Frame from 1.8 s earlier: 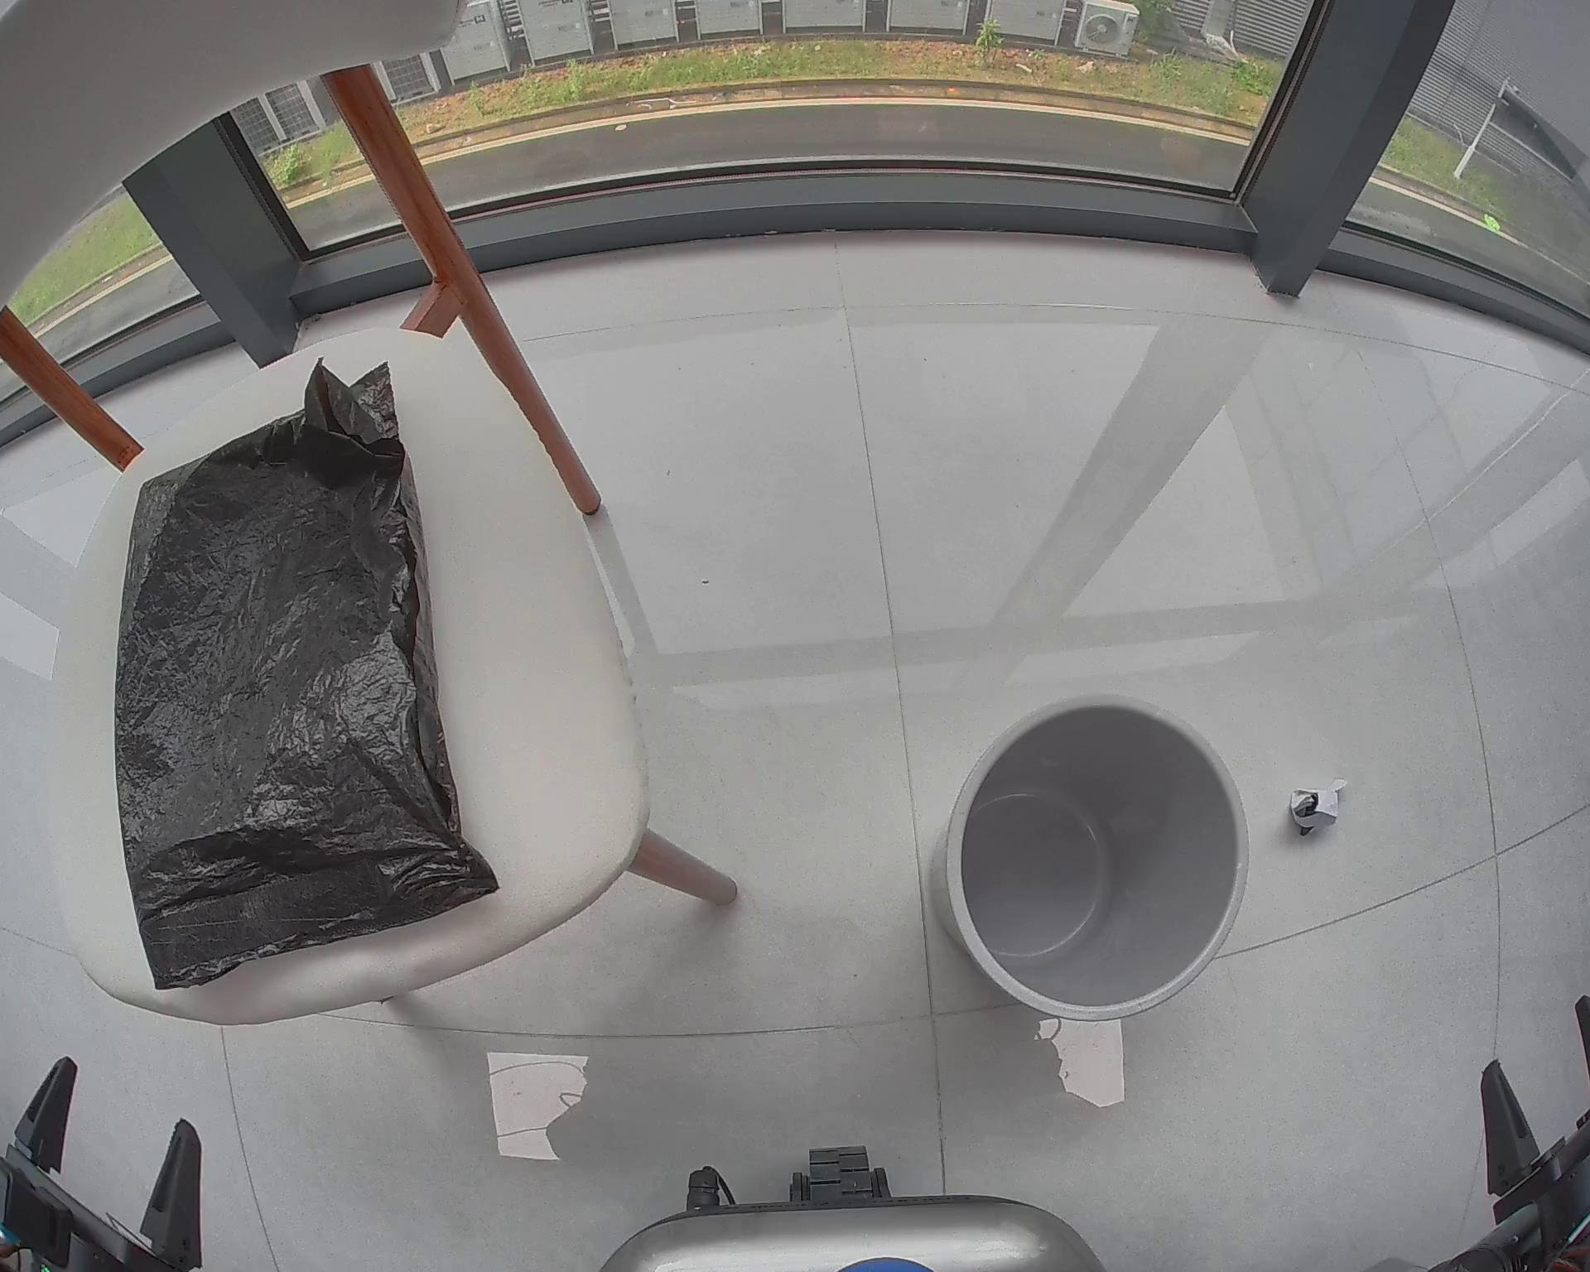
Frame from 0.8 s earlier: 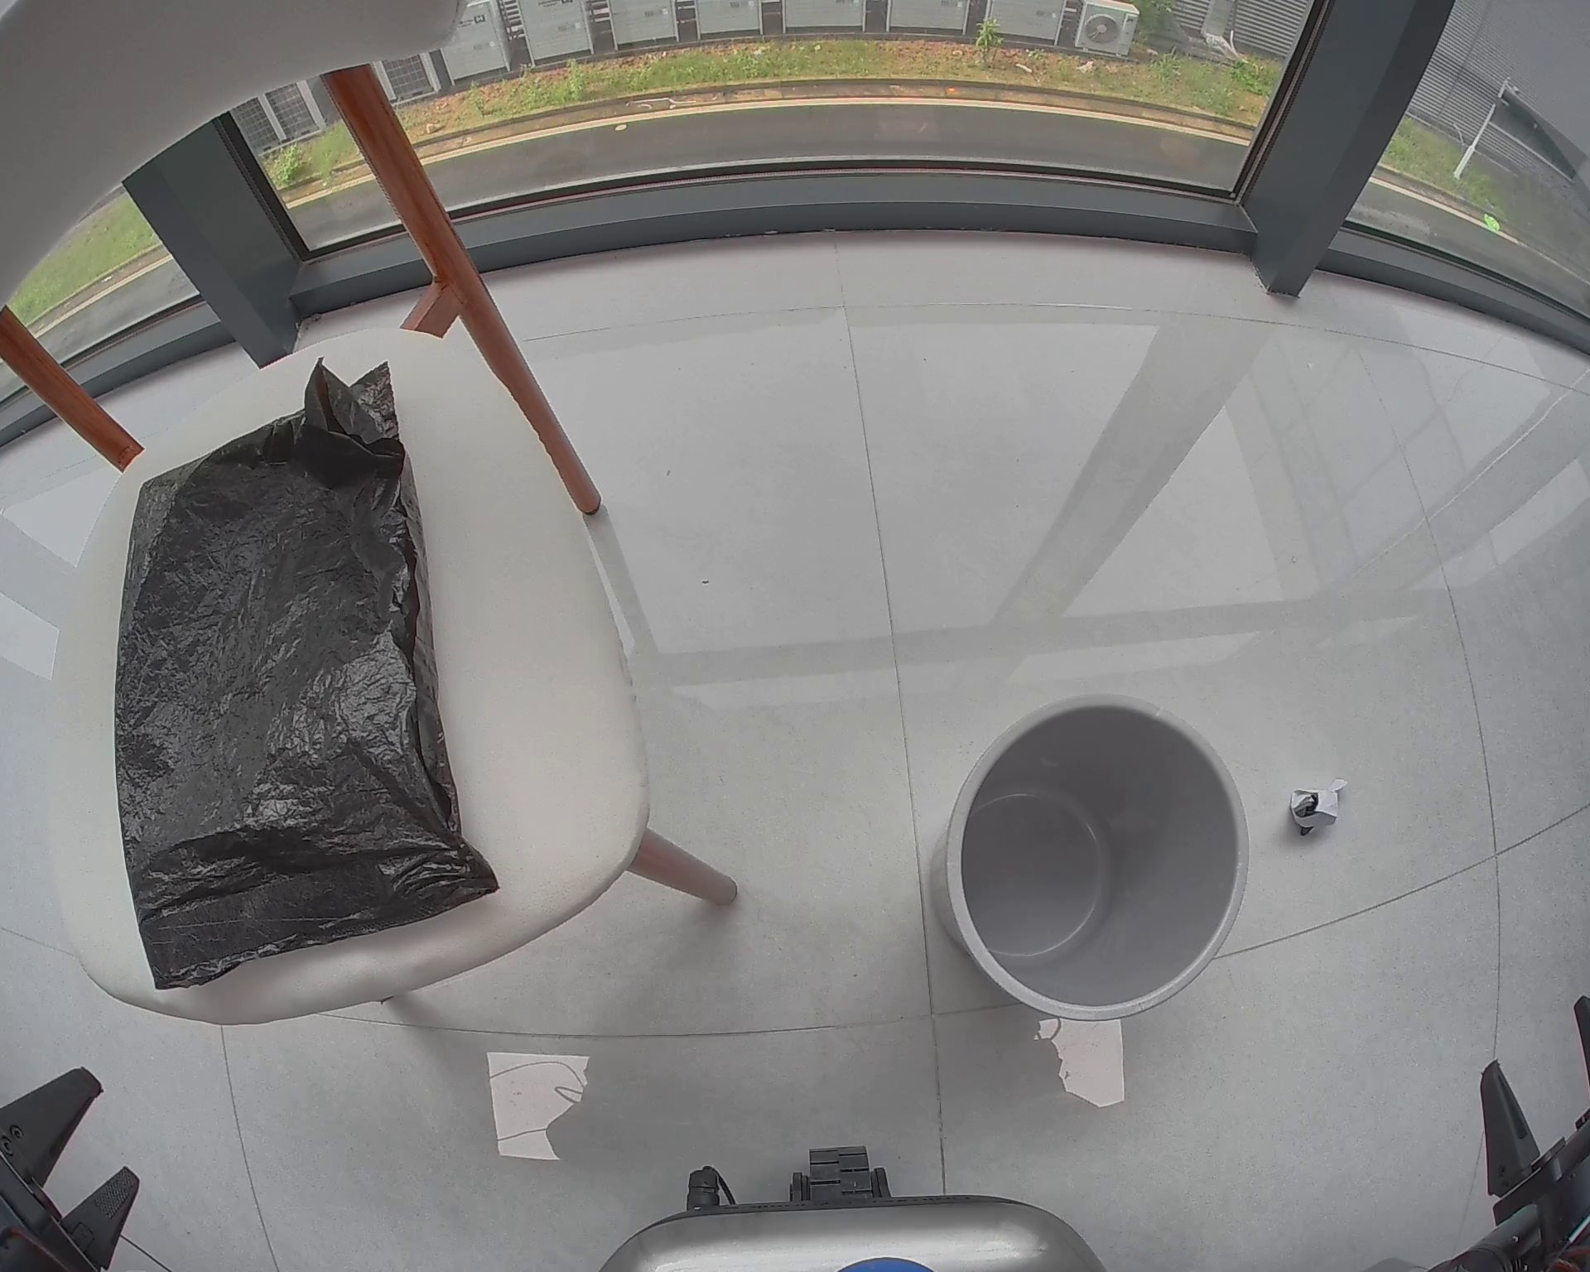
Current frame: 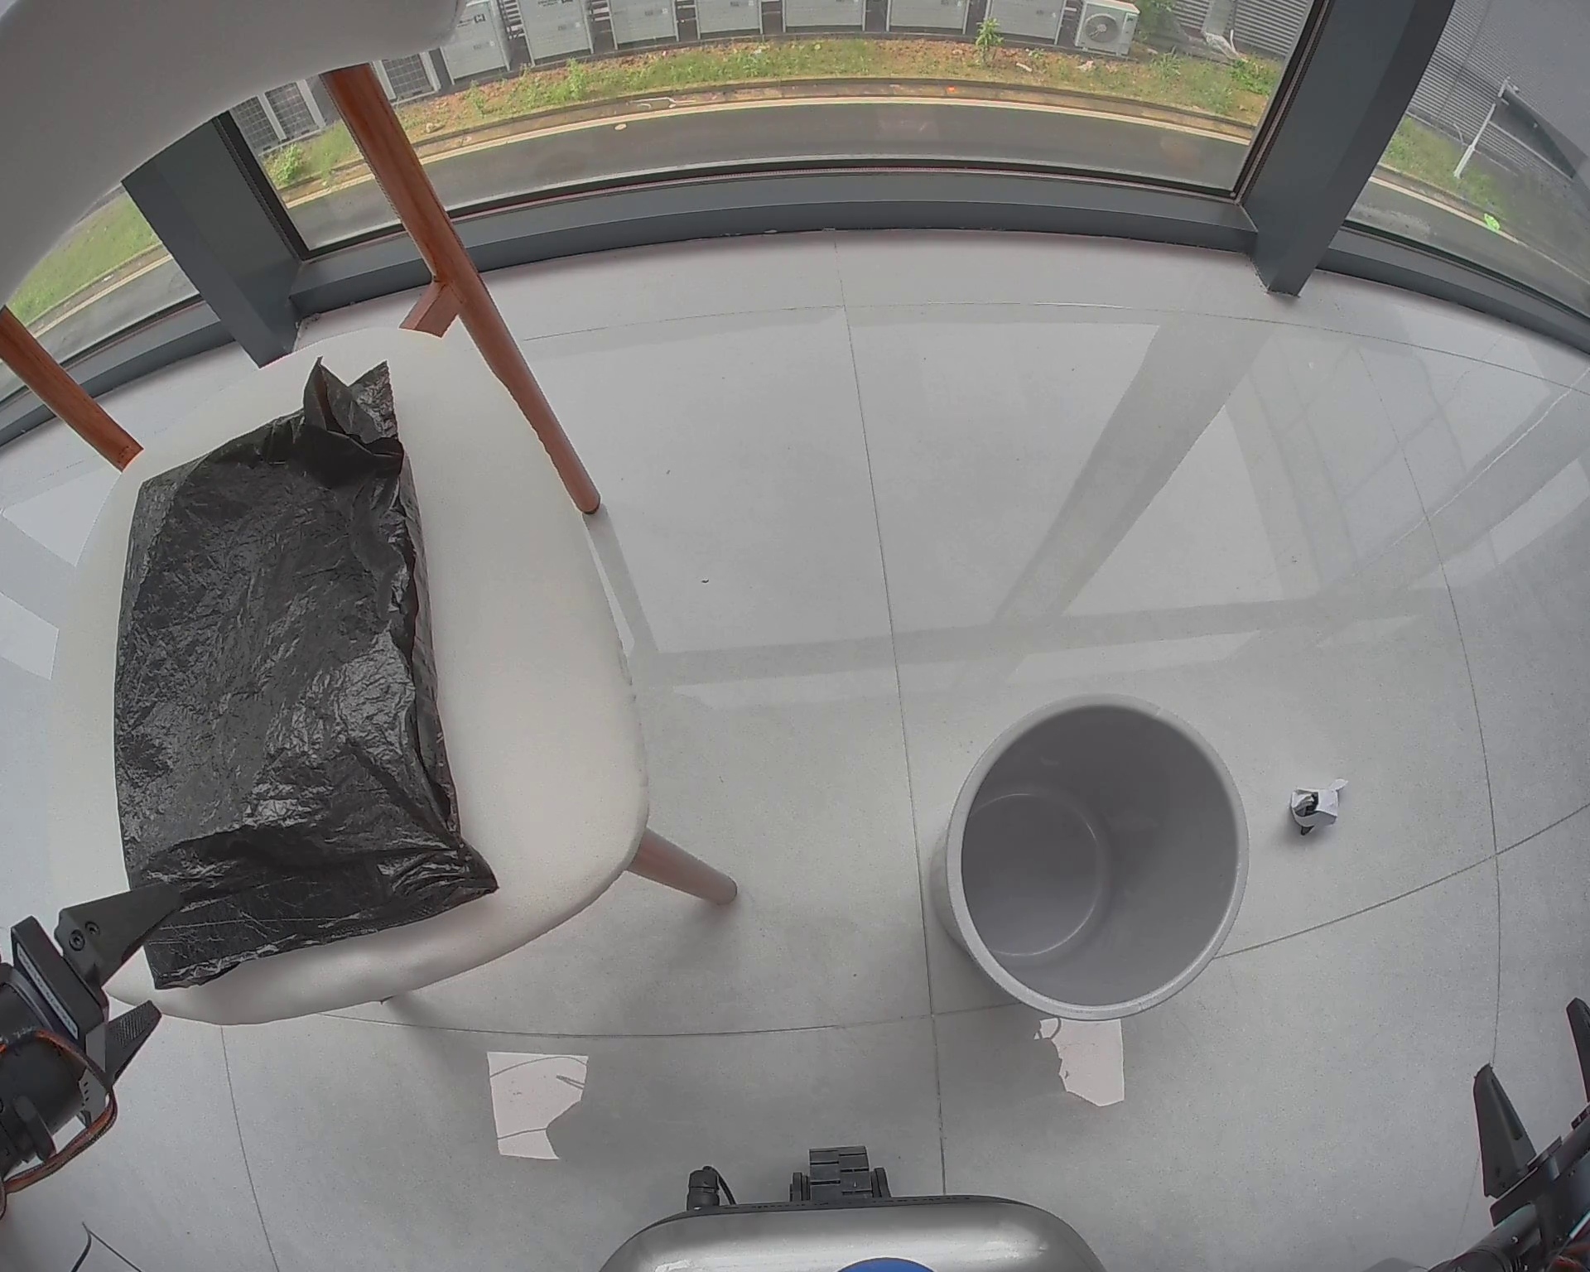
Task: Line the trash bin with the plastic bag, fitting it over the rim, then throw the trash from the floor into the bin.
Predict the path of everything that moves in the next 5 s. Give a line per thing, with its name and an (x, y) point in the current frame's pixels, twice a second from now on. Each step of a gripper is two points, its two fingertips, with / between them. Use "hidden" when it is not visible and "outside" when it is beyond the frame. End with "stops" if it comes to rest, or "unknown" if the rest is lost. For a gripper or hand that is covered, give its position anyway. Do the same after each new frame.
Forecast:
black plastic bag: (281, 693) (281, 693) (286, 686) (291, 679) (323, 638) (341, 618) (344, 622) (350, 623) (355, 624) stops
white chair with wooden legs: (335, 584) (335, 584) (338, 581) (342, 578) (349, 558) stops
robot's left gripper: (147, 1007)/(170, 898) (163, 980)/(192, 872) (187, 930)/(220, 817) (203, 925)/(234, 825) (189, 854)/(205, 753) (204, 839)/(205, 834) (195, 815)/(195, 810) (189, 823)/(190, 808) (202, 911)/(211, 790) (222, 868)/(221, 729) (246, 842)/(256, 700)

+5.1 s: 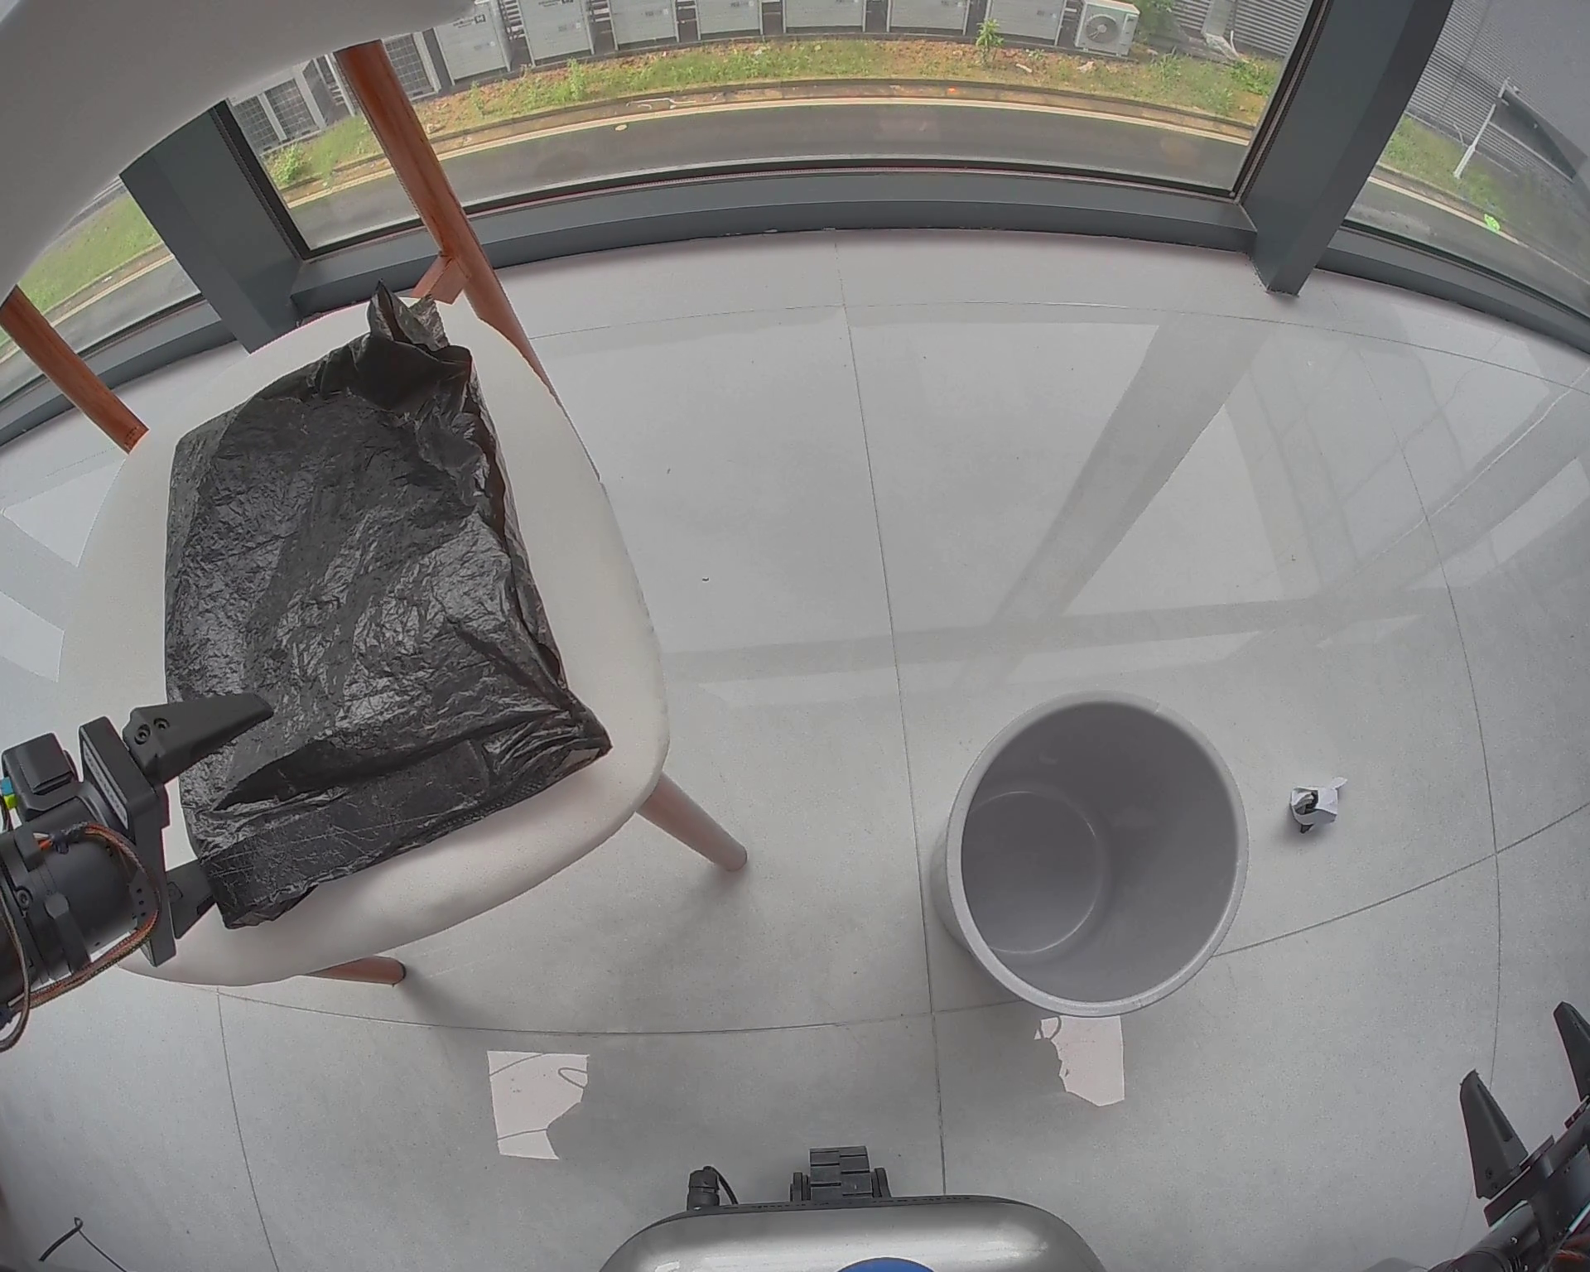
black plastic bag: (363, 619) (408, 588) (378, 609) (361, 631) (362, 633) (364, 632) (371, 633) (373, 649) (373, 653) (376, 644) (381, 611)
robot's left gripper: (252, 835)/(262, 705) (275, 792)/(276, 785) (280, 844)/(280, 837) (277, 898)/(285, 803) (297, 907)/(307, 786) (310, 886)/(310, 751) (330, 880)/(329, 740) (363, 926)/(368, 795) (382, 954)/(392, 827) (399, 927)/(415, 795) (408, 882)/(425, 749)

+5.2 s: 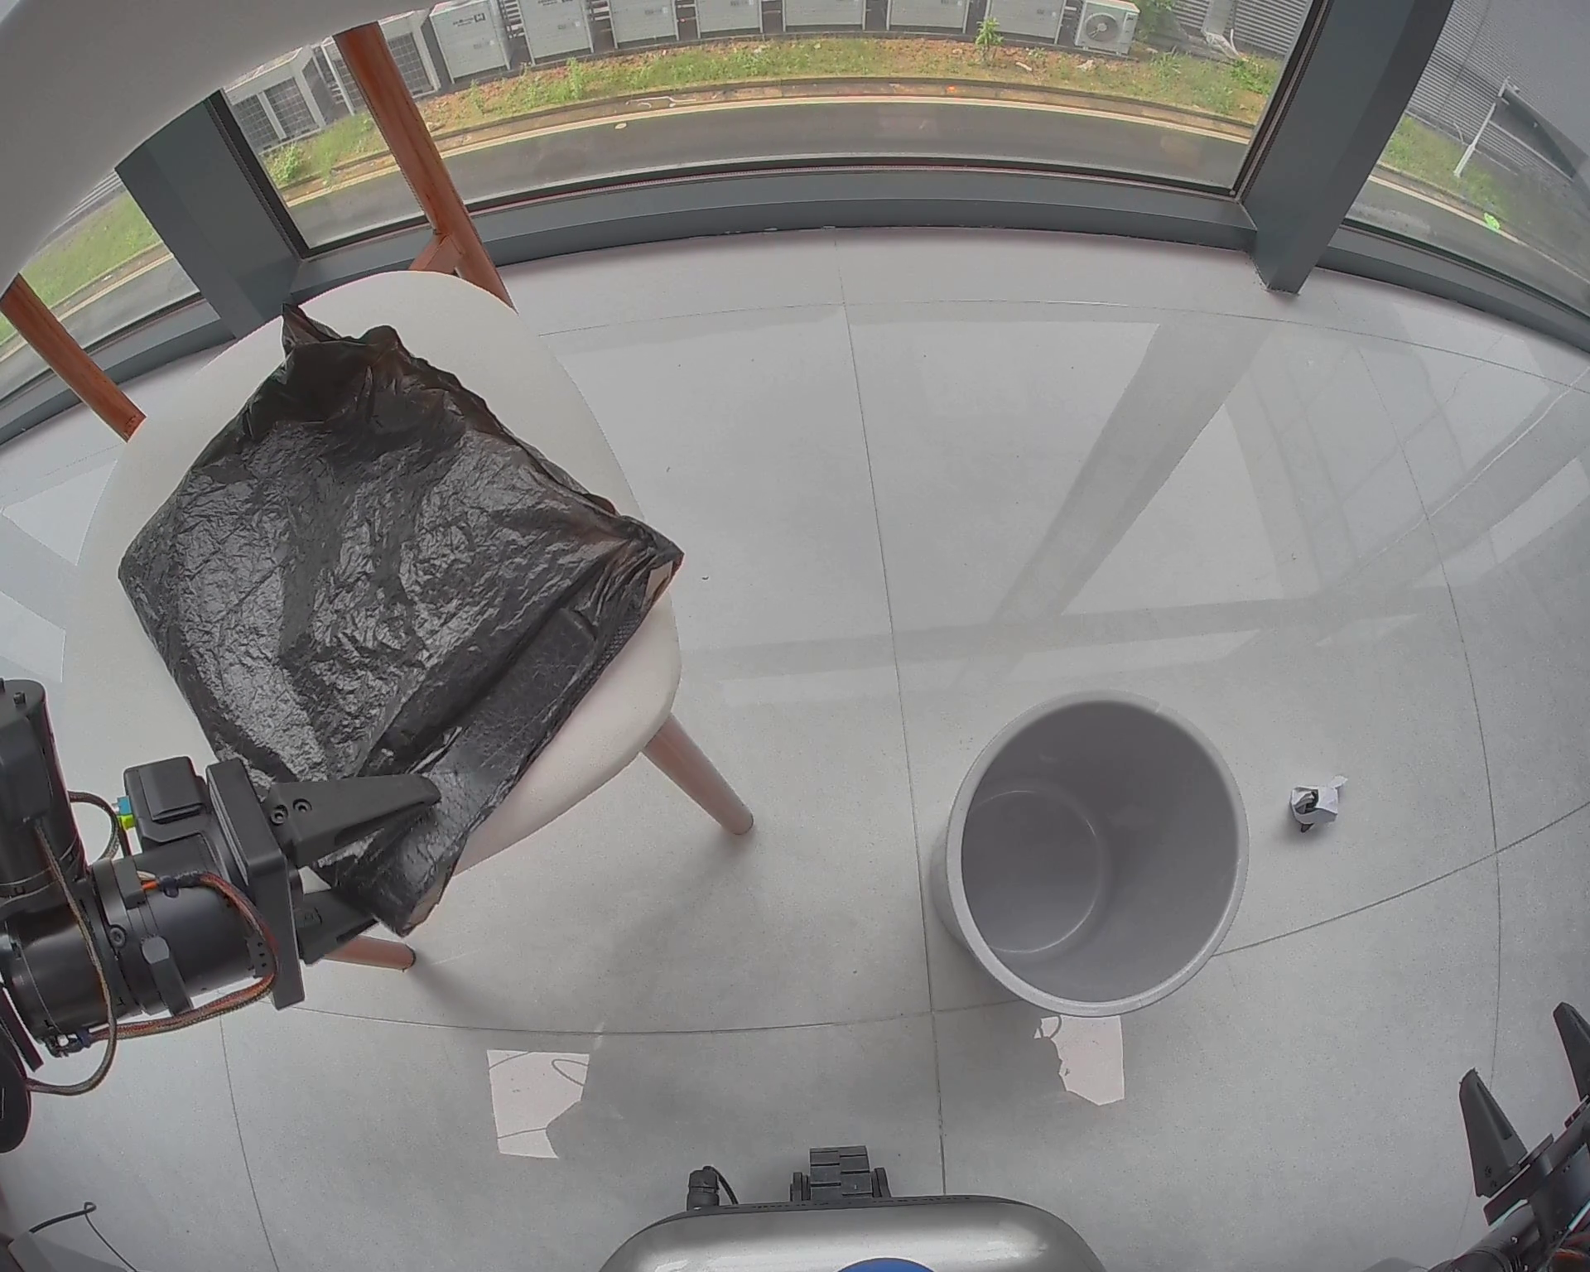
black plastic bag: (383, 596) (386, 586) (378, 567) (376, 556) (463, 591) (612, 619) (774, 644) (912, 747) (957, 815) (967, 839) (985, 850)
white chair with wooden legs: (358, 514) (358, 514) (358, 514) (358, 514) (358, 514) (304, 520) (214, 532) (173, 539) stops
robot's left gripper: (412, 866)/(423, 784) (417, 837)/(418, 829) (363, 756)/(362, 747) (360, 696)/(357, 686) (403, 708)/(398, 697) (675, 664)/(675, 652) (835, 705)/(840, 693) (1051, 789)/(1060, 778) (1084, 905)/(1094, 897) (1097, 929)/(1105, 922) (1145, 936)/(1154, 929)
robot's right gripper: (1474, 1075)/(1559, 1014) (1474, 1075)/(1559, 1014) (1470, 1079)/(1556, 1016) (1468, 1083)/(1554, 1014) (1587, 898)/outside (1479, 786)/(1527, 748) (1368, 884)/(1423, 787) (1281, 930)/(1350, 765) (1297, 902)/(1368, 750) (1285, 949)/(1345, 760) (1265, 991)/(1323, 794)

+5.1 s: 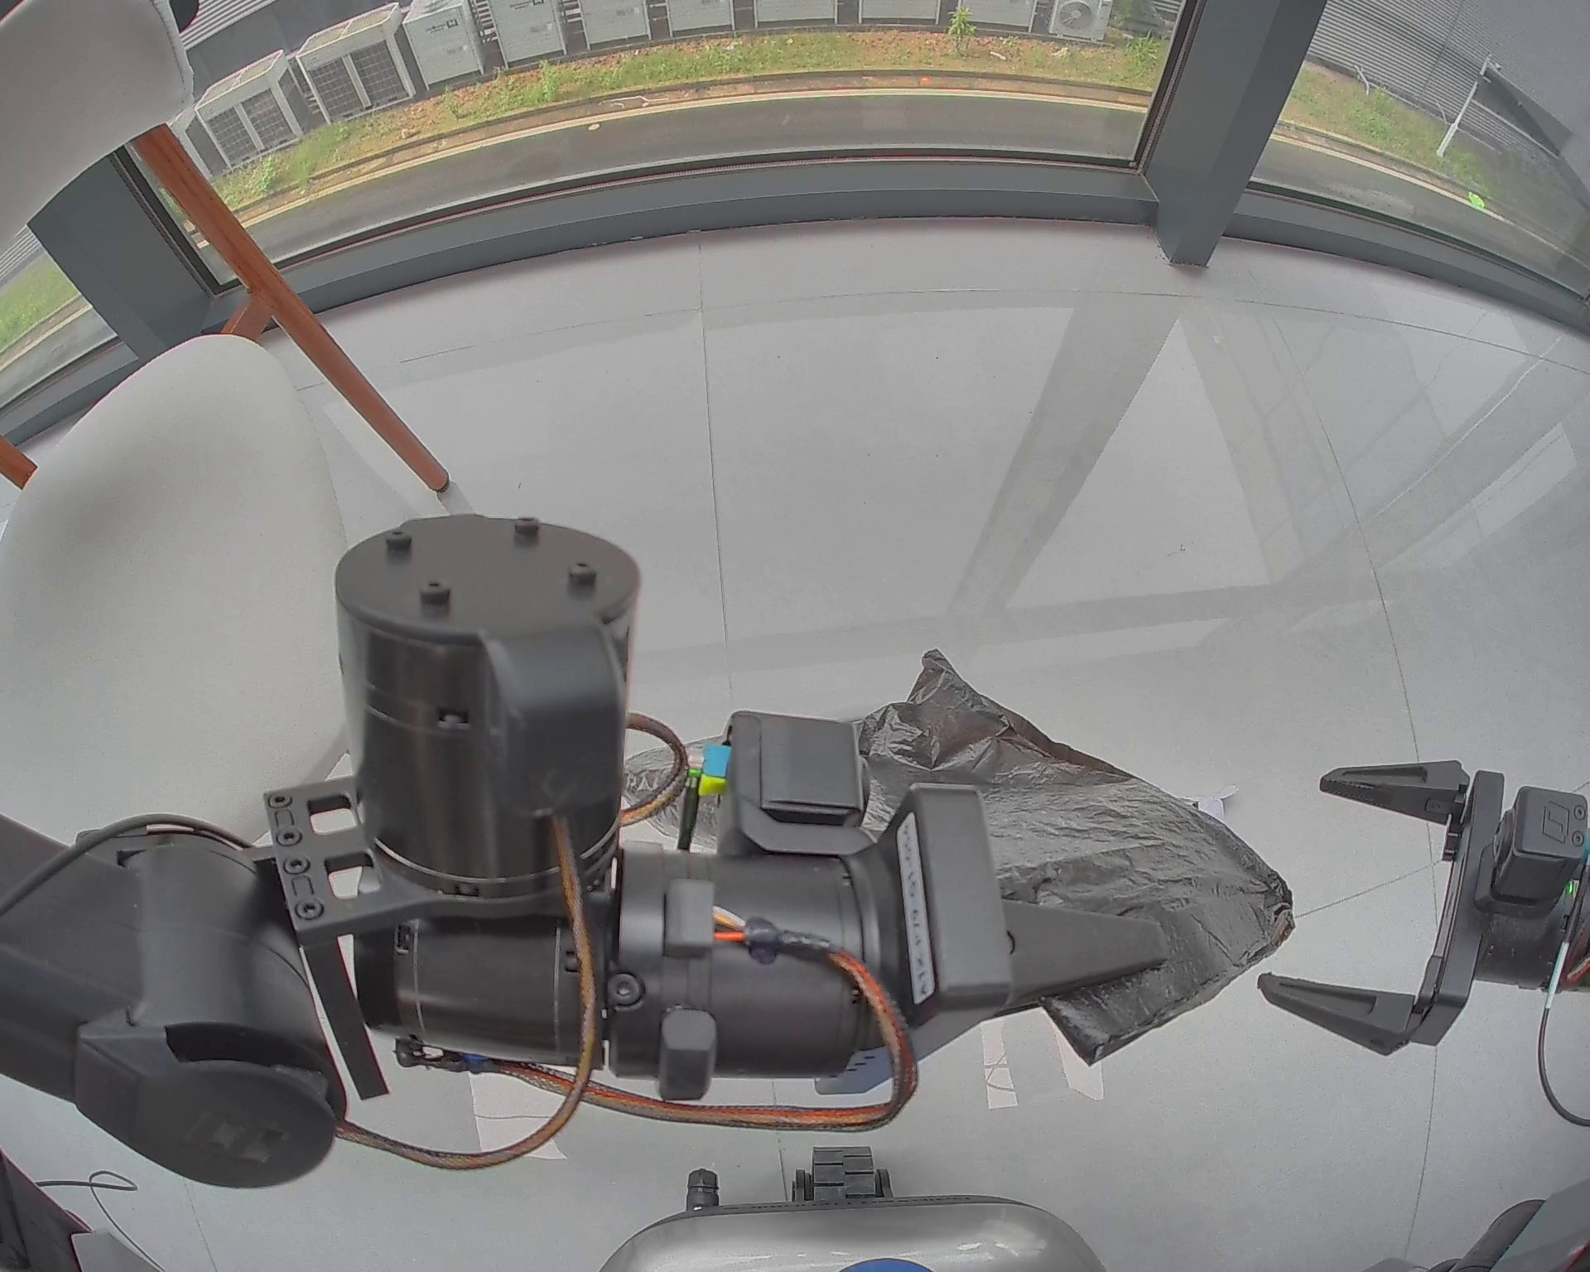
black plastic bag: (989, 852) (982, 855) (985, 866) (990, 860) (995, 860) (1003, 850) (1024, 800) (1056, 815) (1071, 825) (1087, 836) (1112, 840)
robot's left gripper: (1149, 942)/(1158, 935) (1153, 946)/(1162, 939) (1170, 974)/(1180, 968) (1179, 968)/(1189, 961) (1183, 958)/(1193, 951) (1191, 953)/(1201, 946) (1199, 962)/(1209, 955) (1220, 976)/(1231, 970) (1224, 943)/(1234, 937) (1244, 922)/(1253, 916) (1243, 943)/(1253, 936)
robot's right gripper: (1270, 978)/(1330, 789) (1289, 960)/(1353, 790) (1283, 959)/(1345, 792) (1280, 964)/(1342, 798) (1293, 957)/(1358, 796) (1293, 944)/(1358, 783) (1293, 890)/(1357, 729) (1294, 846)/(1357, 677) (1290, 898)/(1356, 707) (1313, 886)/(1387, 706) (1284, 864)/(1355, 680)

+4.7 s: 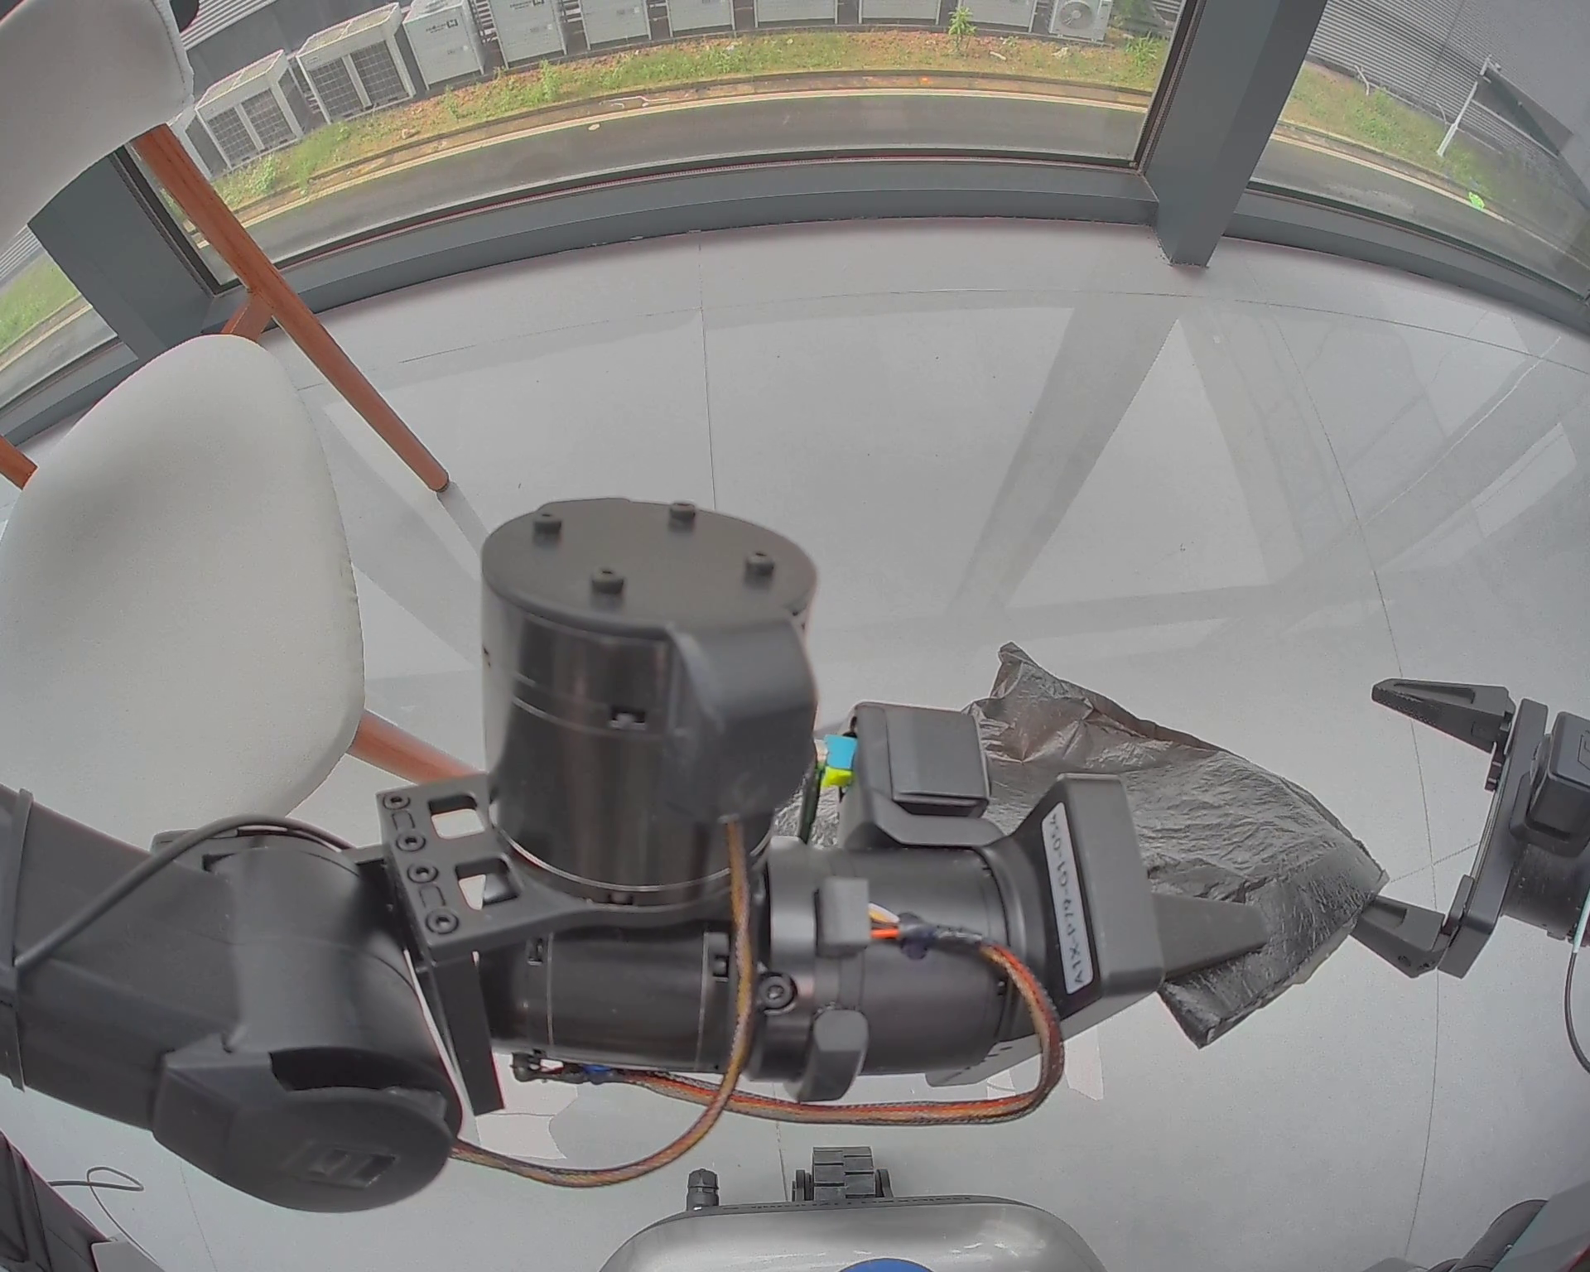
black plastic bag: (1093, 840) (1097, 842) (1014, 851) (1031, 842) (1050, 863) (1049, 858) (1046, 846) (1048, 849) (1049, 844) (1050, 835) (1051, 827)
robot's left gripper: (1248, 926)/(1258, 919) (1236, 953)/(1245, 947) (1210, 940)/(1219, 933) (1214, 943)/(1224, 936) (1212, 947)/(1221, 940) (1216, 935)/(1225, 928) (1219, 931)/(1228, 925) (1223, 927)/(1233, 920) (1225, 942)/(1234, 936) (1184, 899)/(1191, 892) (1126, 852)/(1131, 845)
robot's right gripper: (1308, 876)/(1382, 698) (1260, 894)/(1330, 697) (1231, 967)/(1296, 751) (1238, 978)/(1306, 778) (1256, 962)/(1324, 774) (1280, 1020)/(1346, 844) (1298, 1009)/(1368, 844) (1296, 974)/(1366, 817) (1307, 937)/(1378, 788) (1321, 905)/(1390, 765) (1311, 888)/(1378, 750)

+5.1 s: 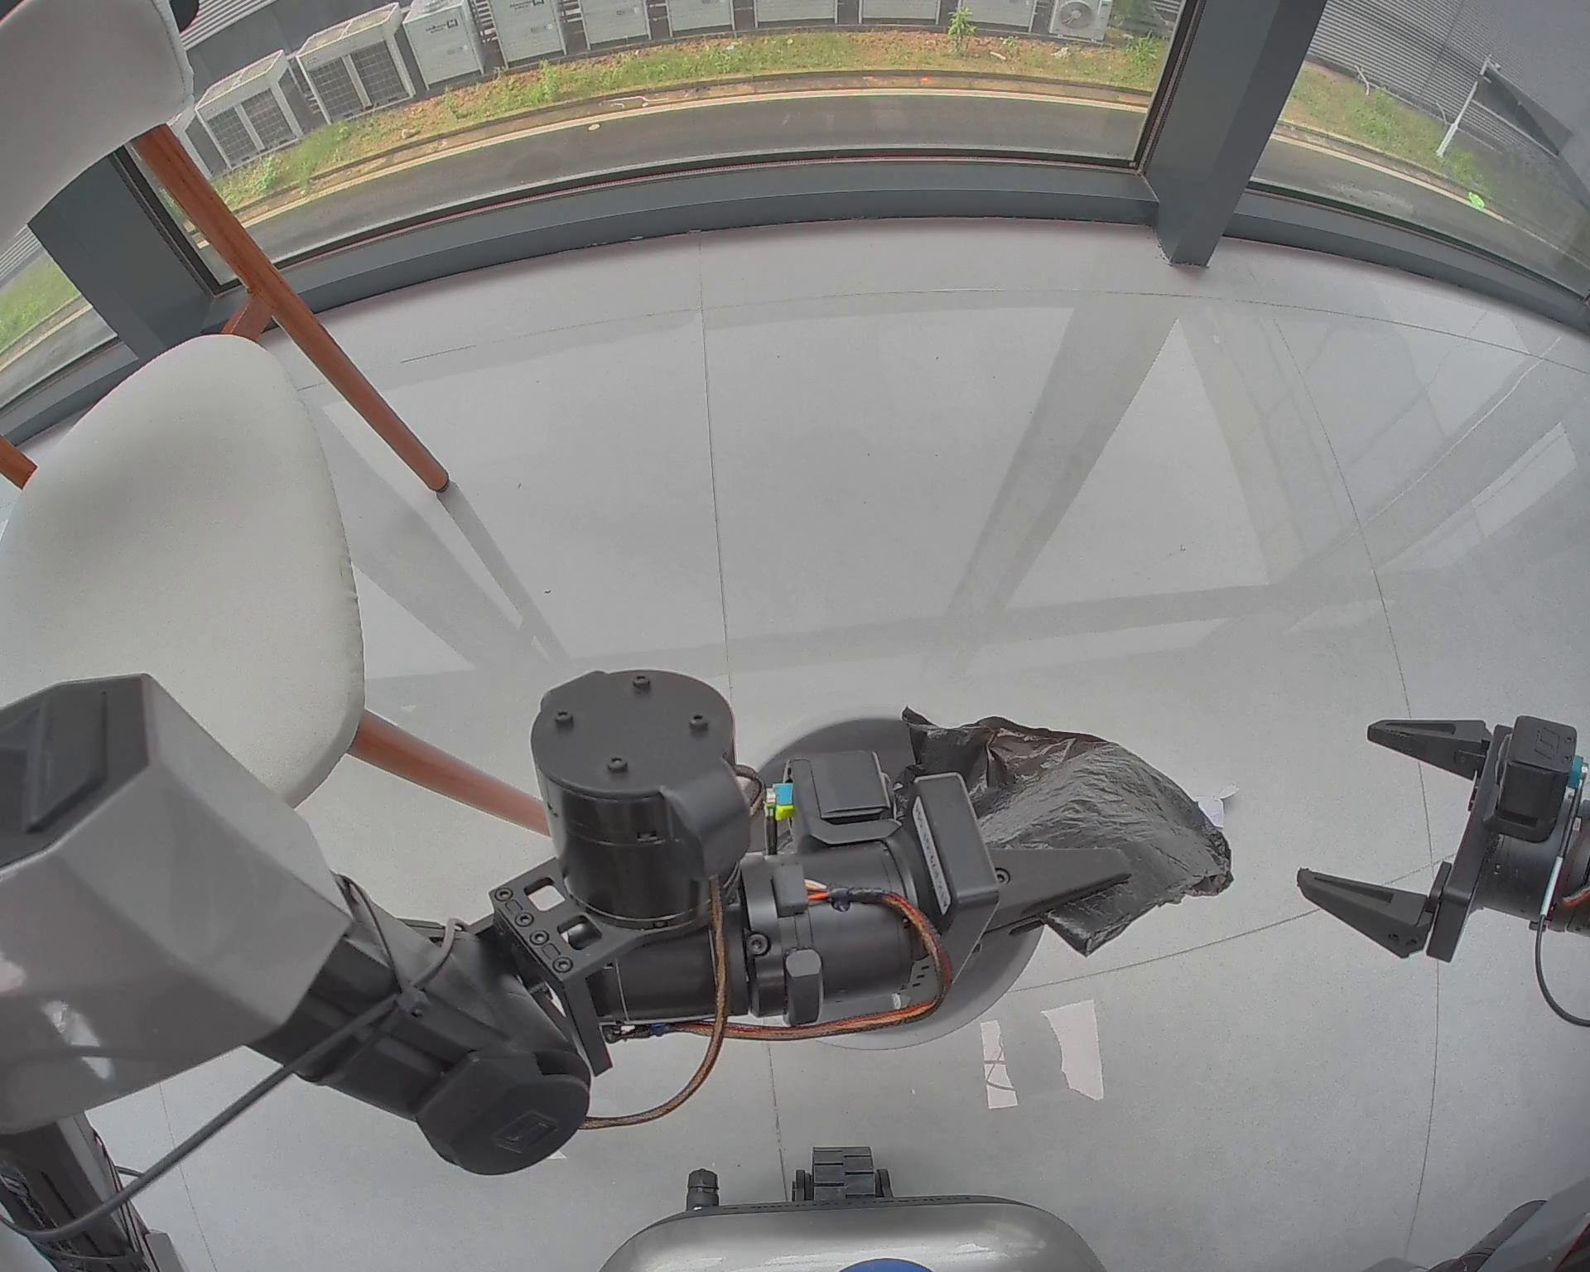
black plastic bag: (1051, 825) (1021, 830) stops
robot's left gripper: (1113, 863)/(1118, 856) (1085, 880)/(1089, 874) (1078, 889)/(1082, 883) (1084, 884)/(1088, 879) (1087, 881)/(1091, 875) (1085, 889)/(1089, 883) (1084, 881)/(1088, 875) (1085, 882)/(1089, 876) (1083, 881)/(1087, 876) (1079, 885)/(1083, 880) (1065, 884)/(1068, 878)
robot's right gripper: (1308, 872)/(1374, 736) (1285, 878)/(1350, 742) (1254, 877)/(1320, 754) (1202, 888)/(1269, 767) (1175, 895)/(1242, 775) (1167, 843)/(1236, 726) (1150, 853)/(1217, 728) (1122, 847)/(1190, 713) (1110, 862)/(1177, 724) (1144, 803)/(1147, 797) (1114, 849)/(1117, 843)

